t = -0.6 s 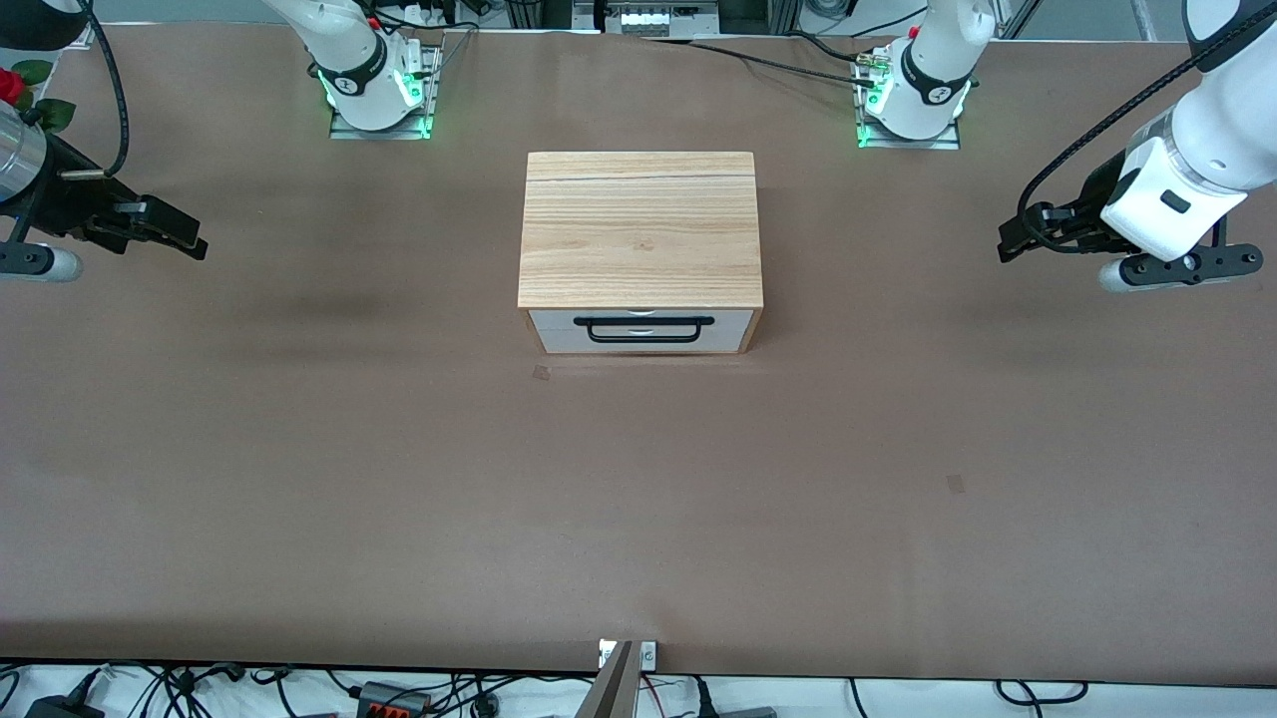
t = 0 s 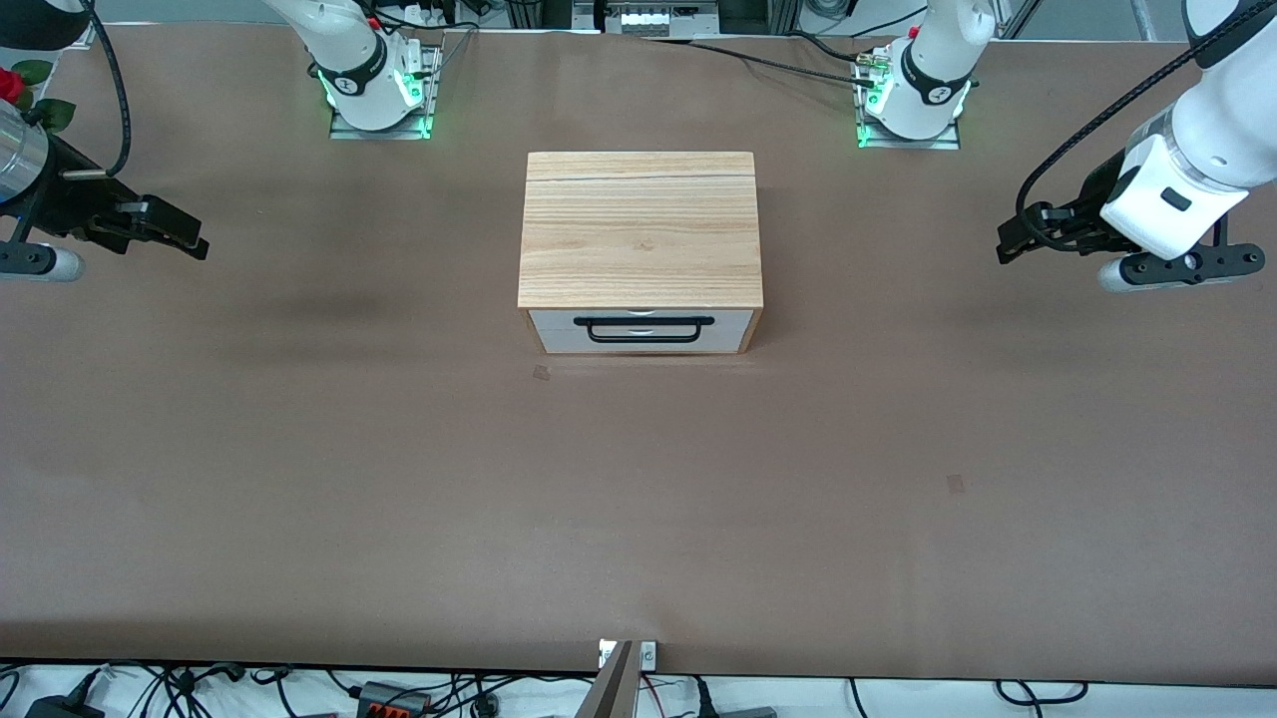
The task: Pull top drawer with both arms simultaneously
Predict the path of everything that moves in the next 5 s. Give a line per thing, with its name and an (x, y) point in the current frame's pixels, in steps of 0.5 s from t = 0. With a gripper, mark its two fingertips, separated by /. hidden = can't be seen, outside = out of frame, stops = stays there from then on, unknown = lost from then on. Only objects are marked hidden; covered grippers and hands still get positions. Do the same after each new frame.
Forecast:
wooden drawer with white front and black handle: (641, 255) (641, 255) (641, 255) (641, 255) (641, 255) (641, 255) (641, 255) (641, 255) (641, 256) (641, 262) (641, 284)
robot's left gripper: (1001, 256)/(1075, 249) (967, 262)/(1037, 258) (898, 294)/(954, 291) (804, 348)/(840, 354) (739, 357)/(764, 368) (720, 348)/(733, 371) (678, 318)/(690, 340) (676, 324)/(681, 333) (677, 330)/(680, 334) (677, 335)/(679, 339) (677, 365)/(679, 369)
robot's right gripper: (128, 247)/(200, 252) (158, 237)/(229, 240) (312, 256)/(364, 251) (426, 311)/(449, 298) (511, 350)/(508, 331) (589, 345)/(593, 324) (600, 339)/(602, 327) (601, 337)/(601, 332) (600, 338)/(601, 333) (599, 342)/(600, 337) (598, 372)/(600, 366)

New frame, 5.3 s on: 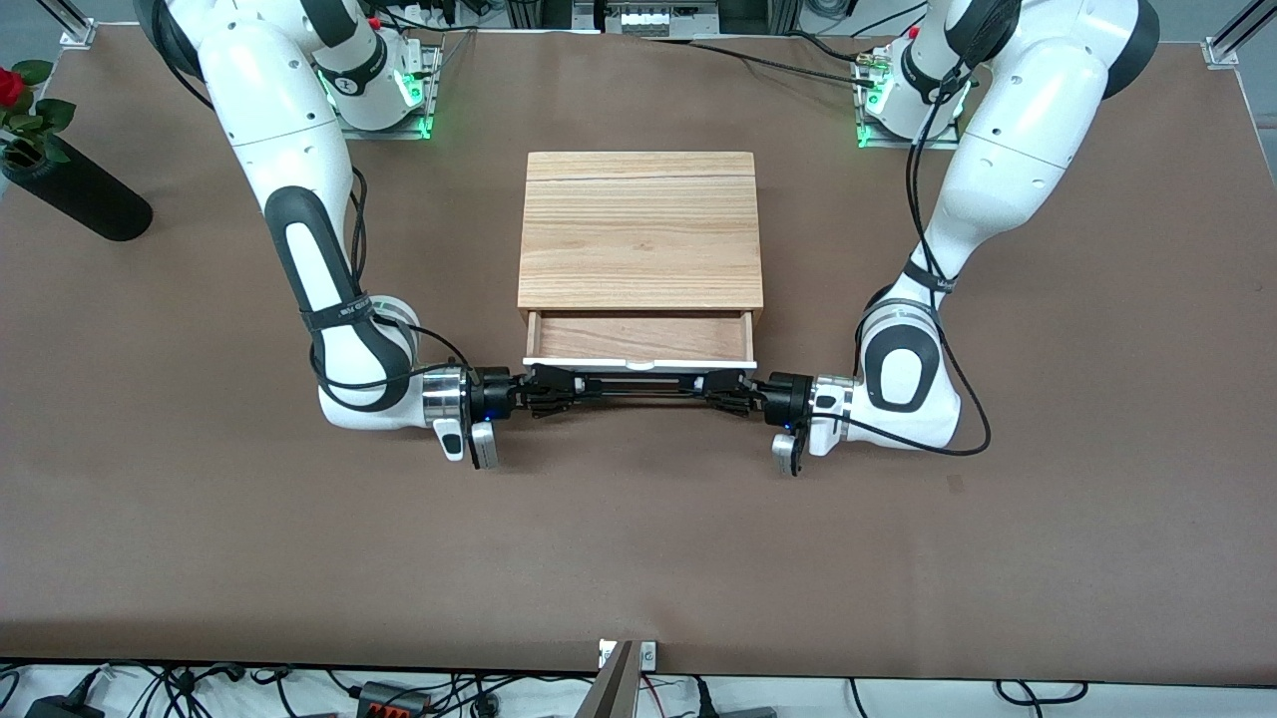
robot's left gripper: (678, 384)/(680, 389) (683, 395)/(685, 399) (696, 407)/(704, 420) (726, 432)/(739, 449) (788, 437)/(815, 461) (899, 391)/(940, 425) (995, 357)/(1054, 383) (1067, 335)/(1146, 338) (1035, 297)/(1116, 300) (1017, 274)/(1097, 277) unknown
robot's right gripper: (598, 390)/(599, 385) (592, 402)/(594, 392) (574, 411)/(577, 388) (533, 403)/(546, 382) (431, 381)/(469, 357) (278, 336)/(341, 314) (170, 237)/(250, 228) (133, 260)/(210, 260) (110, 232)/(181, 239) (115, 239)/(186, 245) unknown

